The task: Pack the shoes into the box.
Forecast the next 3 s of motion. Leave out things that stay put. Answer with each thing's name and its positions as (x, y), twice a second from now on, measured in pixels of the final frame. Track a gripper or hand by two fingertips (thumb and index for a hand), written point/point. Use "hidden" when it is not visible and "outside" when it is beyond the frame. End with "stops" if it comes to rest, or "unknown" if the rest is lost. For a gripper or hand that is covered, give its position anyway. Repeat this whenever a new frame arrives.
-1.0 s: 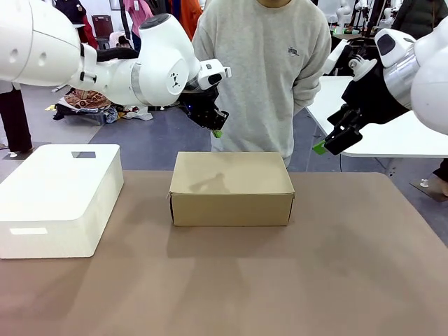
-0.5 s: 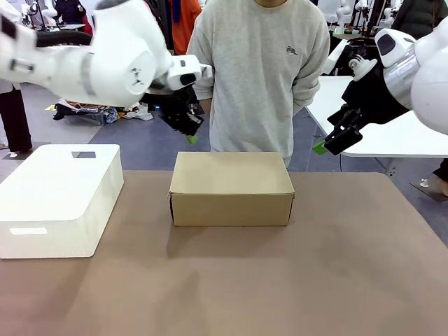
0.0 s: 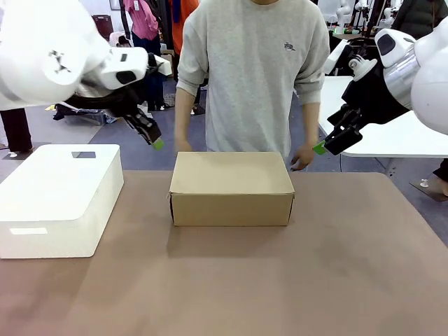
brown cardboard shoe box: (232, 189) (232, 189) (237, 187) (306, 162) (360, 132) (367, 122) (367, 122)
hand on the left: (190, 162)/(184, 171) (179, 148)/(170, 178) (184, 152)/(178, 175) (256, 140)/(263, 162) (329, 130)/(344, 146) (350, 130)/(364, 143) (304, 146)/(305, 156)
hand on the right: (292, 163)/(293, 170) (287, 157)/(296, 179) (287, 153)/(295, 175) (321, 123)/(330, 136) (339, 96)/(345, 105) (329, 90)/(328, 99) outside
robot's left gripper: (163, 147)/(156, 143) (148, 141)/(134, 129) (150, 126)/(132, 113) stops

